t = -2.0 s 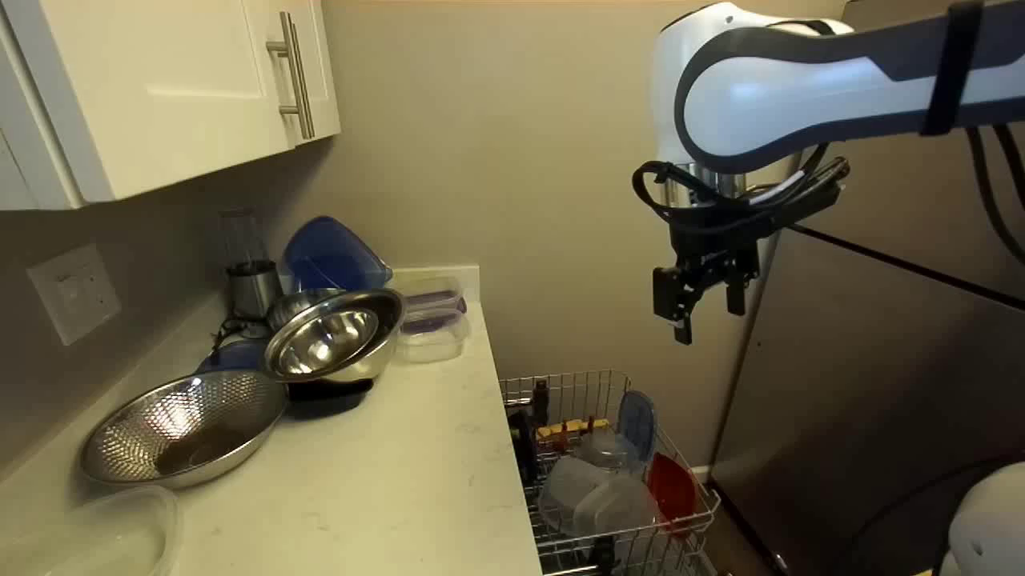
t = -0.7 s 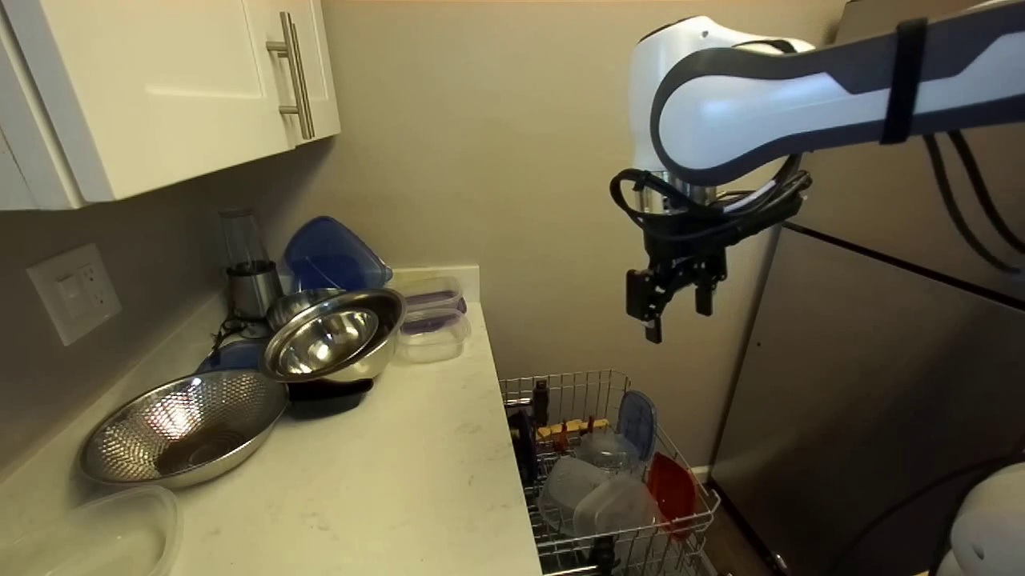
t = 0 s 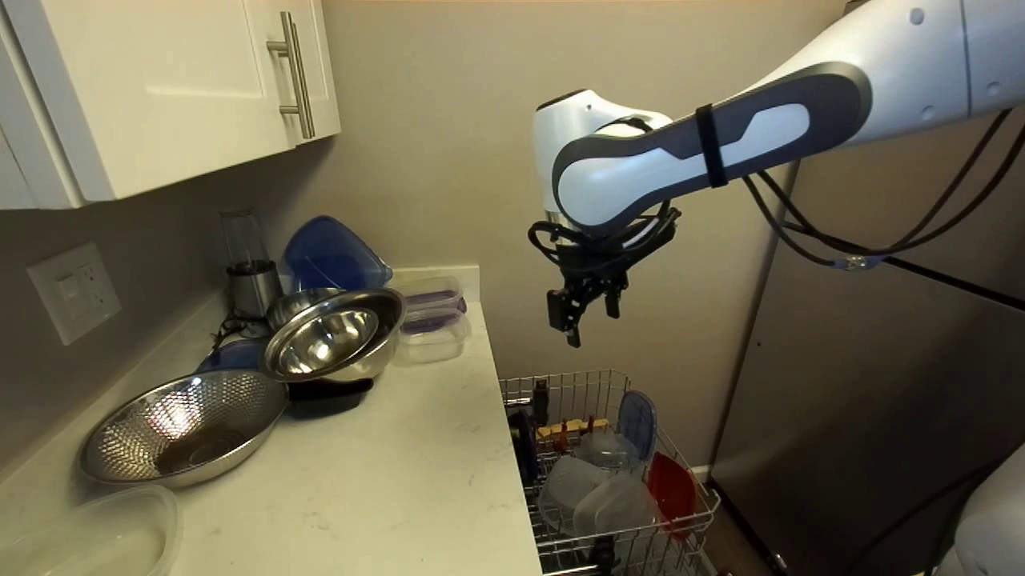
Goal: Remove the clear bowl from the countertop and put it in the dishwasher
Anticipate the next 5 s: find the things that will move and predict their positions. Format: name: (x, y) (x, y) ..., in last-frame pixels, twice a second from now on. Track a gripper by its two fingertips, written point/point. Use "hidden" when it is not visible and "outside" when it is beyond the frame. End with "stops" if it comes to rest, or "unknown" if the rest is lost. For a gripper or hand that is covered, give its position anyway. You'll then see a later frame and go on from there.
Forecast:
clear plastic bowl: (429, 326) (429, 326) (429, 326) (429, 326) (429, 326) (429, 326) (429, 326) (429, 326) (429, 326) (431, 319) (438, 294)
gripper: (612, 316)/(577, 343) (578, 307)/(540, 325) (557, 315)/(517, 322) (556, 315)/(516, 322) (556, 315)/(516, 322) (541, 315)/(504, 324) (507, 317)/(471, 322) (486, 321)/(449, 318) (478, 340)/(449, 336) (474, 328)/(463, 325) (484, 298)/(482, 297)

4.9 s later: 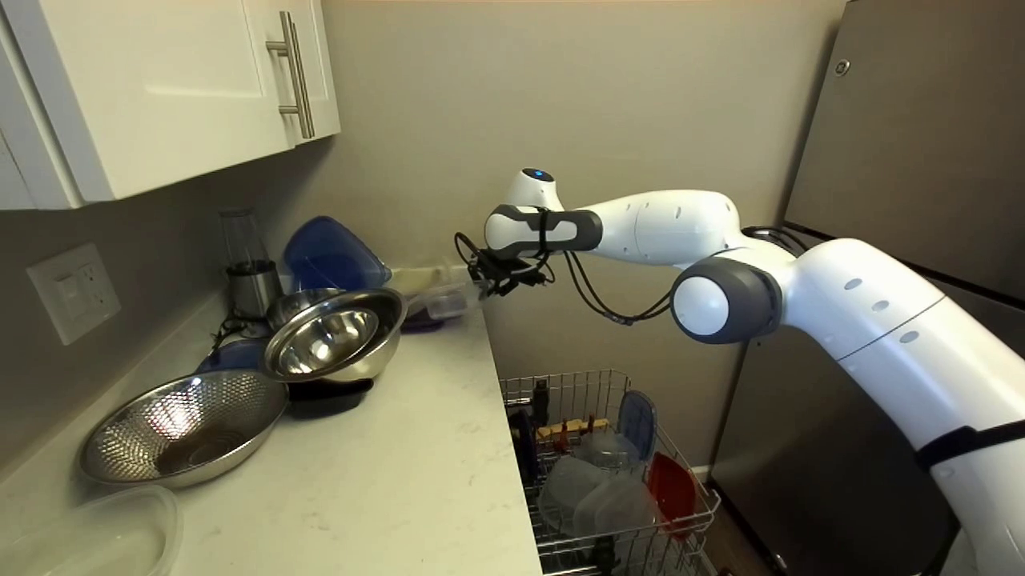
clear plastic bowl: (439, 296) (436, 284) (443, 293) (472, 321) (516, 346) (559, 365) (575, 378) (569, 392) (561, 408) (551, 426) (542, 443)
gripper: (484, 299)/(482, 299) (483, 293)/(481, 292) (480, 298)/(478, 298) (500, 324)/(497, 324) (546, 347)/(544, 347) (588, 349)/(586, 350) (600, 348)/(599, 349) (589, 359)/(588, 361) (579, 393)/(577, 394) (568, 426)/(566, 427) (573, 442)/(571, 443)

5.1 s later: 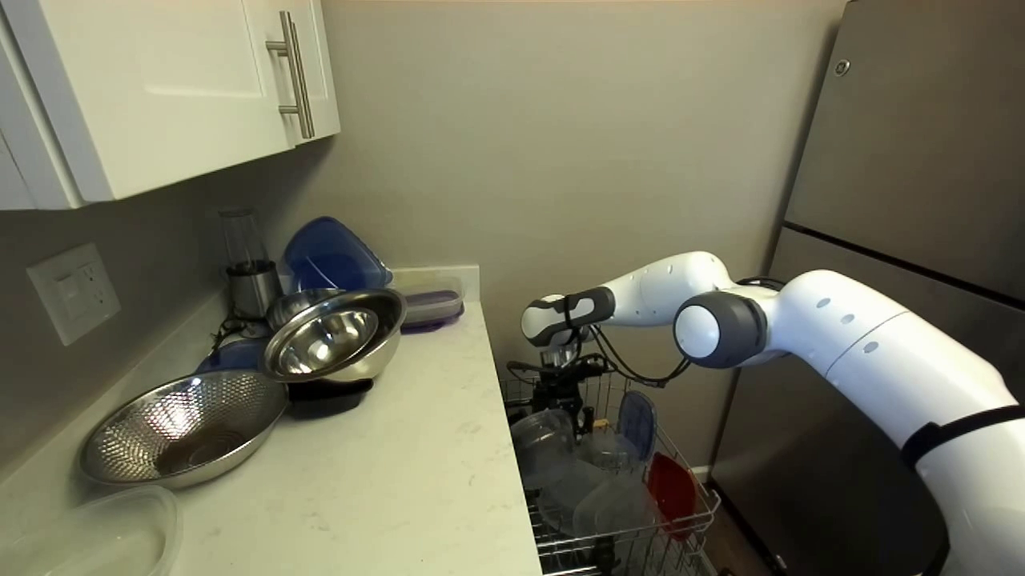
clear plastic bowl: (540, 448) (527, 467) (533, 483) (536, 493) (539, 496) (539, 498) (533, 499) (527, 500) (527, 506) stops
gripper: (575, 451)/(573, 452) (557, 479)/(554, 478) (561, 500)/(558, 499) (566, 520)/(563, 520) (576, 522)/(573, 522) (572, 519)/(569, 519) (552, 513)/(550, 512) (552, 519)/(549, 518) (555, 532)/(552, 532) (559, 530)/(557, 530) (563, 531)/(561, 531)

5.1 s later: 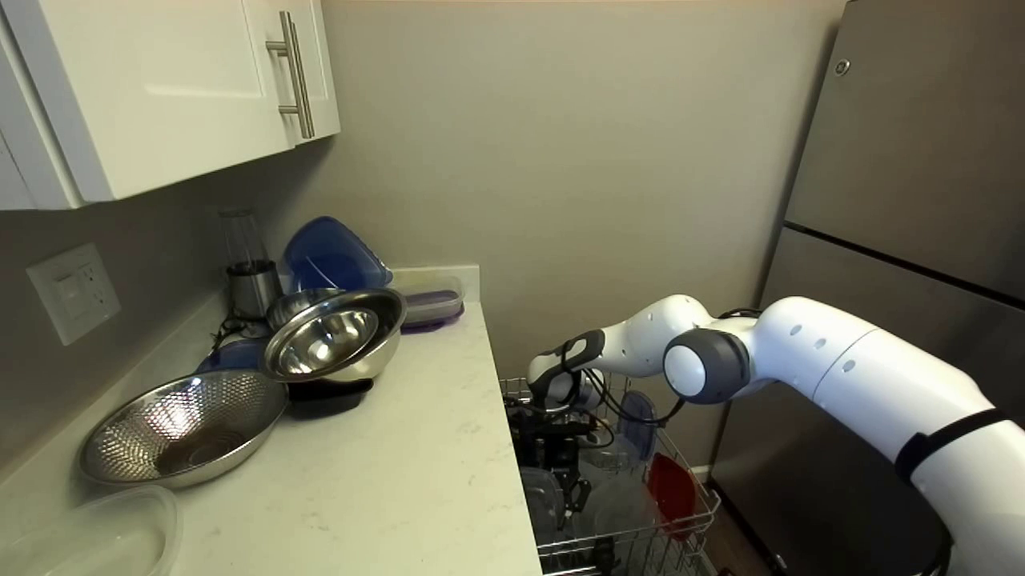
clear plastic bowl: (528, 512) (528, 516) (529, 522) (536, 531) (537, 532) (526, 531) stops
gripper: (563, 531)/(560, 531) (562, 534)/(560, 534) (566, 538)/(555, 538) (575, 534)/(545, 534) (571, 517)/(538, 507) (562, 506)/(533, 492) (558, 507)/(531, 491) (556, 469)/(530, 450) (557, 419)/(528, 402) (574, 408)/(541, 396) (577, 391)/(541, 383)

